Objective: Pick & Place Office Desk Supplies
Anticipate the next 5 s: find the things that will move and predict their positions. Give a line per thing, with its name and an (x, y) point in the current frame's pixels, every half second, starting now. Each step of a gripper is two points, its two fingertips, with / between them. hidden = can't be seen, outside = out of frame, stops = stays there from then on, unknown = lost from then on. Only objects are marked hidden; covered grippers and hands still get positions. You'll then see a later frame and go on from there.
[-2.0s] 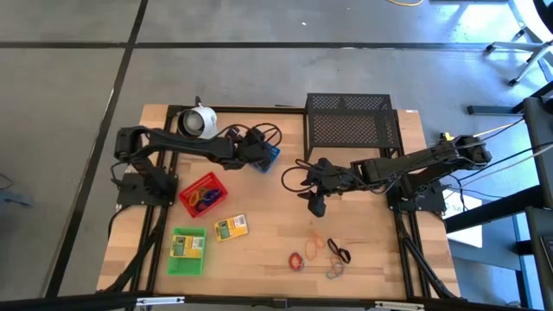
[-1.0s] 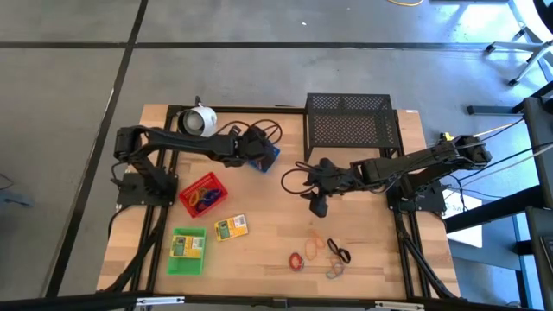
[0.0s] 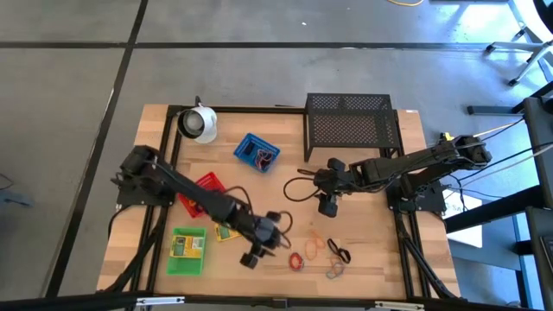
gray hair tie: (296, 263) (296, 263) (296, 263) (297, 262) (299, 260) (300, 256) (299, 250) (304, 228) (286, 170) hidden hidden
red hair tie: (296, 261) (296, 261) (294, 263) (297, 261) (300, 257) (301, 254) (298, 249) (292, 251) stops
robot's left gripper: (278, 246)/(274, 254) (290, 259)/(285, 266) (293, 273)/(287, 279) (292, 269)/(290, 271) (296, 261)/(292, 266) (294, 257)/(293, 258) (297, 252)/(297, 252) (304, 230)/(303, 230) (269, 174)/(269, 175) (261, 149)/(261, 149) (263, 143)/(263, 143)
robot's right gripper: (315, 196)/(317, 185) (315, 196)/(317, 185) (315, 196)/(317, 185) (314, 196)/(317, 185) (314, 196)/(317, 185) (314, 196)/(317, 185) (314, 196)/(316, 185) (312, 196)/(315, 185) (307, 190)/(311, 179) (300, 180)/(307, 171) (300, 176)/(308, 170)

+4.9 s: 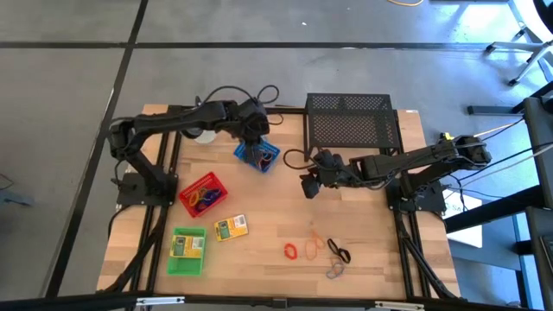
black hair tie: (333, 246) (333, 246) (333, 246) (333, 246) (333, 246) (333, 246) hidden hidden hidden (323, 234) (305, 216)
robot's left gripper: (262, 143)/(262, 143) (258, 146)/(258, 146) (258, 145)/(259, 147) (258, 144)/(262, 149) (263, 160)/(265, 164) (266, 182)/(268, 187) (266, 181)/(269, 185) (265, 173)/(269, 176) (265, 173)/(268, 176) (270, 174)/(272, 177) (270, 173)/(273, 175)
robot's right gripper: (300, 176)/(308, 170) (301, 174)/(309, 169) (301, 173)/(309, 168) (305, 197)/(311, 189) (322, 222)/(321, 210) (332, 240)/(326, 228) (334, 246)/(327, 237) (332, 246)/(331, 245) (331, 245)/(331, 245) (322, 231)/(322, 231) (306, 213)/(306, 213)

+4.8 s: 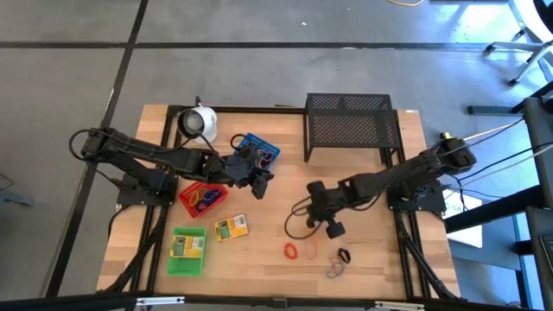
black hair tie: (311, 222) (296, 206) (286, 193) (283, 186) (283, 182) (283, 179) (283, 178) hidden hidden hidden hidden
robot's left gripper: (270, 173)/(273, 176) (270, 176)/(274, 180) (272, 181)/(277, 191) (281, 183)/(285, 194) (285, 180)/(289, 191) (288, 175)/(290, 181) (289, 179)/(289, 179) (259, 166)/(259, 167) (257, 157)/(257, 157) (255, 153)/(258, 156) (253, 150)/(258, 156)
robot's right gripper: (312, 218)/(311, 218) (298, 204)/(297, 203) (290, 186)/(290, 185) (287, 180)/(287, 179) (288, 175)/(288, 174) (289, 174)/(290, 173) (290, 176)/(290, 173) (290, 182)/(294, 170) (310, 200)/(315, 191) (322, 223)/(327, 215) (328, 235)/(333, 229)

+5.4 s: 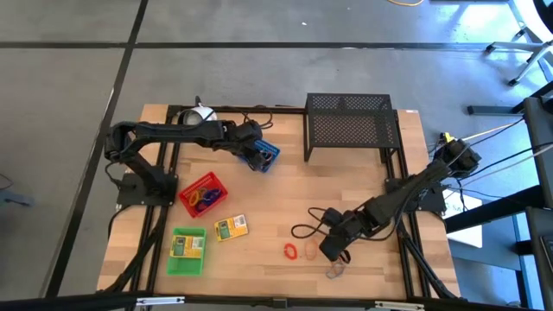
orange rubber band: (322, 242) hidden hidden hidden hidden hidden hidden hidden hidden (288, 161) (287, 161)
robot's left gripper: (252, 148)/(258, 154) (250, 146)/(256, 153) (250, 146)/(255, 153) (250, 146)/(255, 153) (250, 146)/(255, 153) (251, 149)/(256, 155) (252, 159)/(256, 165) (272, 167)/(272, 175) (288, 166)/(288, 176) (291, 160)/(292, 169) (291, 163)/(292, 164)
robot's right gripper: (324, 247)/(329, 239) (321, 249)/(325, 241) (316, 246)/(319, 236) (320, 246)/(323, 237) (322, 240)/(324, 235) (323, 236)/(323, 235) (314, 217)/(314, 217) (303, 177)/(303, 177) (292, 160)/(292, 160) stops

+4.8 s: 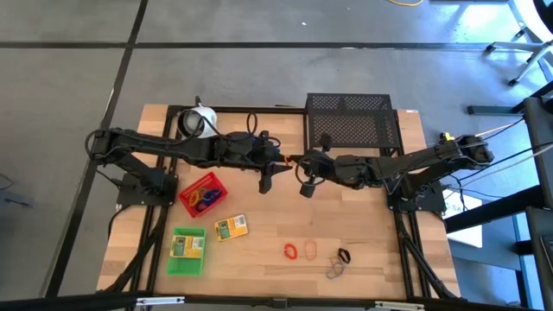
robot's left gripper: (291, 161)/(292, 167) (291, 164)/(291, 164) (287, 163)/(287, 163) (271, 156)/(271, 156) (254, 145)/(254, 145) (252, 146)/(252, 146) (253, 151)/(254, 151) (252, 150)/(255, 156) (253, 147)/(257, 155) (259, 160)/(262, 169) (261, 162)/(264, 171)
robot's right gripper: (290, 157)/(290, 157) (288, 161)/(288, 160) (297, 162)/(301, 152) (302, 165)/(306, 154) (304, 173)/(308, 164) (304, 180)/(308, 171) (302, 182)/(307, 174) (302, 183)/(306, 174) (317, 207)/(321, 200) (343, 256)/(346, 246) (343, 250)/(344, 239)

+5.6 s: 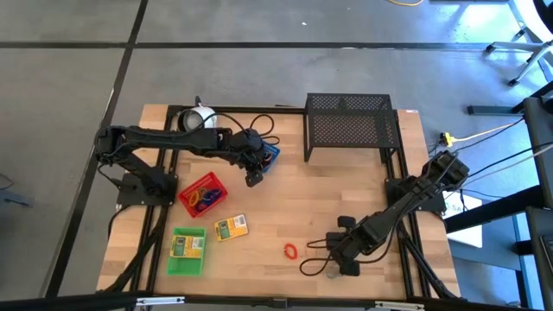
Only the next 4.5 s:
robot's left gripper: (262, 162)/(265, 171) (262, 162)/(265, 171) (269, 170)/(270, 179) (279, 183)/(275, 194) (268, 186)/(265, 197) (275, 184)/(272, 195) (283, 178)/(281, 189) (288, 176)/(287, 187) (286, 171)/(288, 179) (287, 171)/(288, 173)
robot's right gripper: (339, 252)/(339, 250) (336, 254)/(336, 254) (323, 217)/(323, 217) (304, 192)/(305, 191) (324, 257)/(324, 257) (303, 201)/(303, 201) (288, 166)/(289, 165) (283, 163)/(284, 162) stops

